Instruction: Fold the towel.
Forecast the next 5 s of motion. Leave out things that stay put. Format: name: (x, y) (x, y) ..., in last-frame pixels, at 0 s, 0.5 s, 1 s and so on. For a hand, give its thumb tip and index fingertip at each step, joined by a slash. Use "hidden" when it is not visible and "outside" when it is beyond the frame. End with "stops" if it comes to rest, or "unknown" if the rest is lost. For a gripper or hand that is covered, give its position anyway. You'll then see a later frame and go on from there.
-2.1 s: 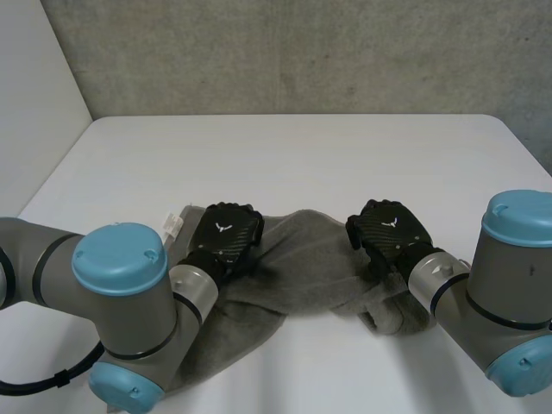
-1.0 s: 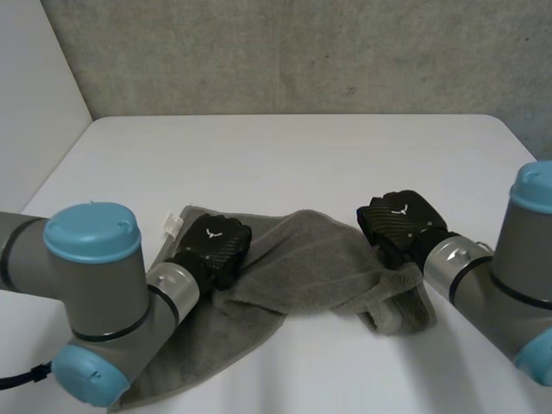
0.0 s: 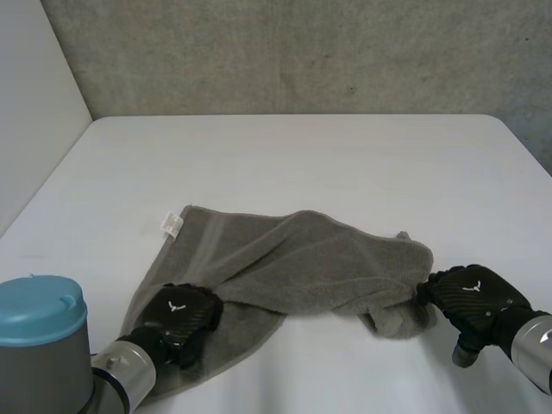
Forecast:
gray towel: (265, 285) (265, 285) (265, 285) (263, 284) (261, 281) (270, 270) (284, 223) (271, 199) (263, 270) (254, 270) (277, 239)
left robot hand: (190, 369)/(214, 326) (188, 352)/(207, 316) (184, 352)/(206, 313) (183, 361)/(206, 319) (185, 375)/(207, 330) (170, 332)/(189, 298) (141, 218)/(155, 190) (135, 159)/(154, 132) (181, 234)/(197, 211) (175, 242)/(190, 221) outside
right robot hand: (462, 360)/(422, 301) (450, 353)/(415, 296) (430, 344)/(407, 299) (425, 326)/(406, 292) (427, 302)/(411, 280) (436, 270)/(422, 253) (465, 173)/(450, 157) (471, 120)/(450, 91) (424, 205)/(393, 147) (416, 268)/(379, 216) outside

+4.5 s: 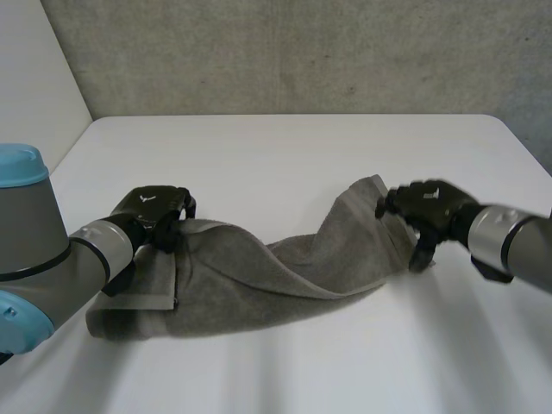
gray towel: (254, 270) (277, 239) (301, 208) (319, 188) (313, 211) (310, 226) (311, 227) (308, 233) (291, 260) (283, 259) (279, 256)
left robot hand: (175, 242)/(190, 221) outside outside outside outside (184, 248)/(199, 212) (184, 246)/(200, 223) (177, 250)/(193, 227) (145, 286)/(163, 260) (131, 271)/(146, 246) (124, 256)/(137, 232)
right robot hand: (416, 268)/(379, 216) outside outside outside outside (379, 190)/(368, 174) (387, 194)/(375, 179) (400, 198)/(388, 185) (413, 214)/(399, 203) (369, 199)/(344, 160) (346, 198)/(314, 143)

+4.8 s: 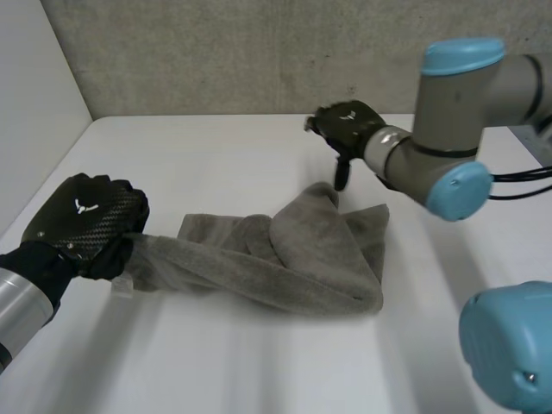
gray towel: (279, 256) (279, 256) (279, 256) (281, 258) (288, 269) (295, 280) (233, 84) (265, 111) (273, 209) (283, 194) (277, 218)
left robot hand: (123, 258)/(137, 234) (125, 253)/(137, 230) (126, 249)/(138, 226) (126, 244)/(138, 223) (122, 239)/(136, 219) (117, 233)/(134, 215) outside (68, 84)/(81, 66) (90, 158)/(106, 142) (72, 161)/(87, 143) (111, 161)/(123, 144)
right robot hand: (339, 188)/(306, 129) (355, 213)/(326, 164) (372, 239)/(345, 200) (391, 258)/(367, 229) (423, 254)/(399, 233) (455, 249)/(431, 237) outside (400, 137)/(383, 119) (427, 170)/(409, 155) (482, 159)/(471, 143) (448, 150)/(435, 135)

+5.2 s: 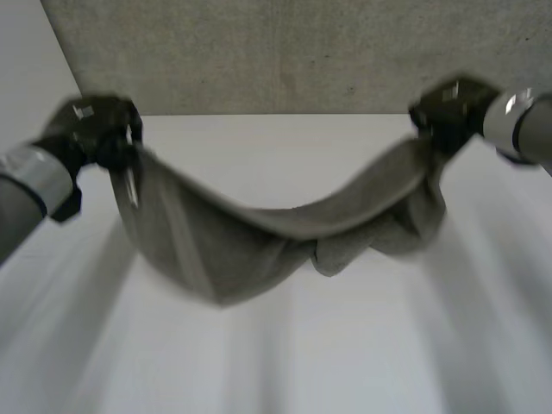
gray towel: (274, 228) (273, 220) (270, 185) (266, 111) (262, 36) (276, 154) (280, 194) (289, 238) (294, 239) (296, 239) (303, 240)
left robot hand: (127, 161)/(138, 144) (116, 193)/(126, 177) (110, 211)/(118, 197) outside outside (138, 196)/(144, 181) (86, 166)/(98, 147) (134, 187)/(144, 166) (149, 207)/(157, 160) (131, 241)/(152, 193) (133, 241)/(149, 192)
right robot hand: (435, 147)/(421, 132) (424, 189)/(410, 176) (418, 214)/(403, 203) outside outside (409, 201)/(396, 189) (476, 164)/(470, 151) (448, 198)/(431, 178) (433, 201)/(405, 145) (447, 233)/(413, 171) (468, 236)/(445, 190)

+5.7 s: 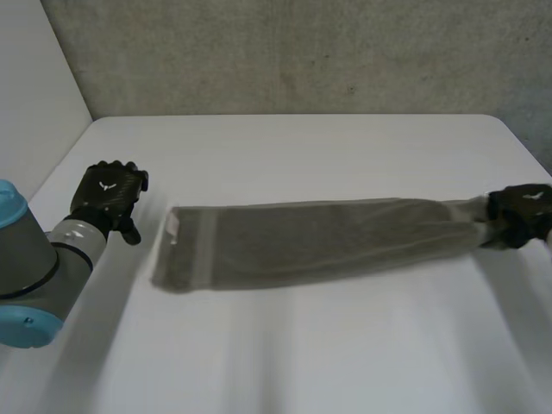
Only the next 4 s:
gray towel: (313, 241) (299, 244) (285, 246) (272, 249) (270, 248) (273, 250) (296, 260) (272, 274) (279, 275)
left robot hand: (135, 241)/(144, 190) (174, 256)/(188, 203) (214, 271)/(231, 216) (254, 285)/(275, 229) (179, 247)/(183, 203) (197, 251)/(203, 205) (186, 203)/(189, 148) (196, 211)/(197, 149) (249, 295)/(261, 241)
right robot hand: (496, 240)/(490, 217) (456, 265)/(439, 229) (416, 289)/(389, 241) (376, 314)/(338, 253) (369, 288)/(342, 241) (362, 282)/(344, 254) (378, 226)/(361, 199) (263, 289)/(230, 241) (323, 304)/(293, 234)

